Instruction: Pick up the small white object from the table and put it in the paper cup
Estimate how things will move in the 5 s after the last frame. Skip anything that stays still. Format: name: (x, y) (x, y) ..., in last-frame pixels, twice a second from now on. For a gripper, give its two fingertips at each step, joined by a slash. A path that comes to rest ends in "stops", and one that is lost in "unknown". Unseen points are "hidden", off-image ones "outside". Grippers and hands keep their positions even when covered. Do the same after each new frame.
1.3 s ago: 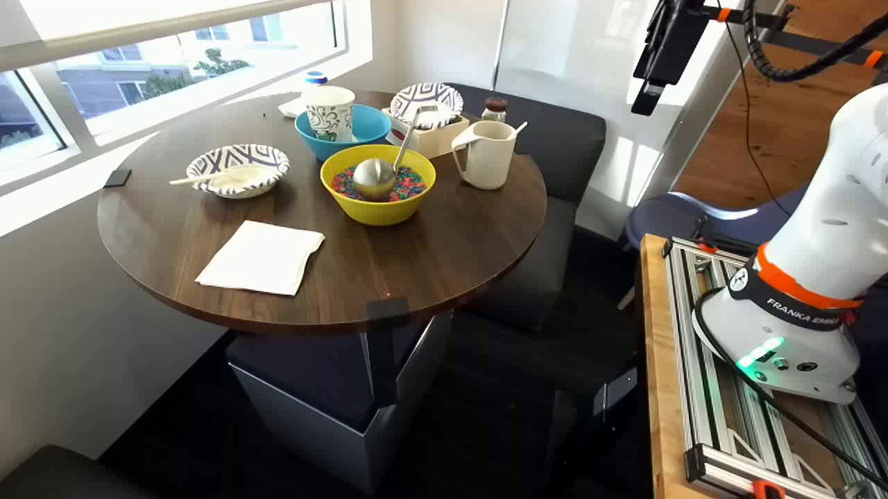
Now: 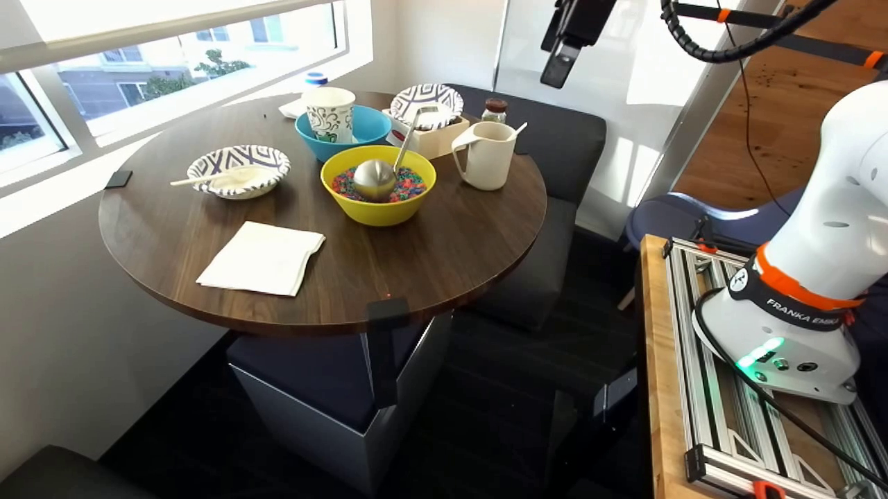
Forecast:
gripper: (547, 51)/(549, 84) (489, 149)/(472, 182) (484, 154)/(454, 180) (466, 195)/(408, 209) (445, 225)/(372, 228) (439, 246)/(370, 247) (420, 262)/(350, 268) (408, 273)/(345, 284) (398, 280)/(354, 289) (397, 289)/(358, 298) (385, 291)/(364, 297)

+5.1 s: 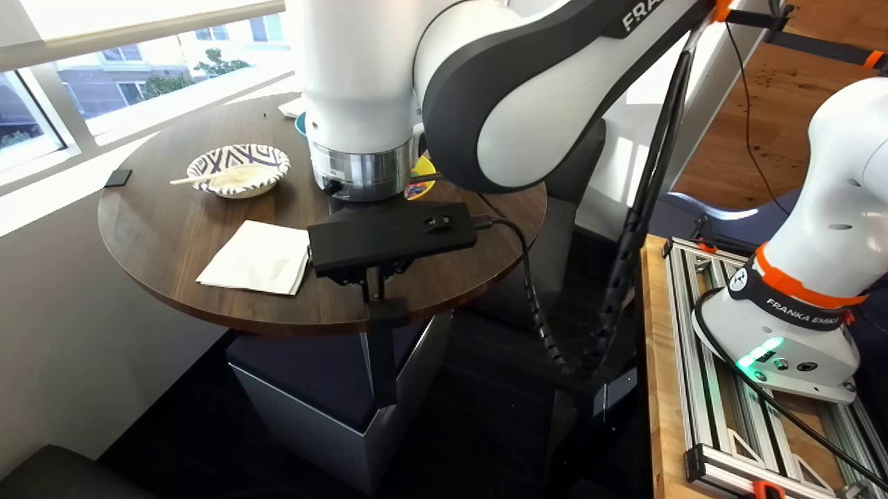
tiny pale reddish bead: (376, 297) (371, 258) (402, 171) (425, 112) (416, 87) (395, 28) (364, 46) (334, 62) hidden hidden hidden
gripper: (381, 292)/(366, 296) (364, 268)/(362, 268) (396, 175)/(395, 175) (426, 113)/(425, 113) (417, 82)/(416, 82) (394, 22)/(393, 22) (364, 38)/(363, 38) (332, 61)/(332, 60) (342, 77)/(321, 74) (360, 70)/(309, 59) (412, 57)/(360, 56)

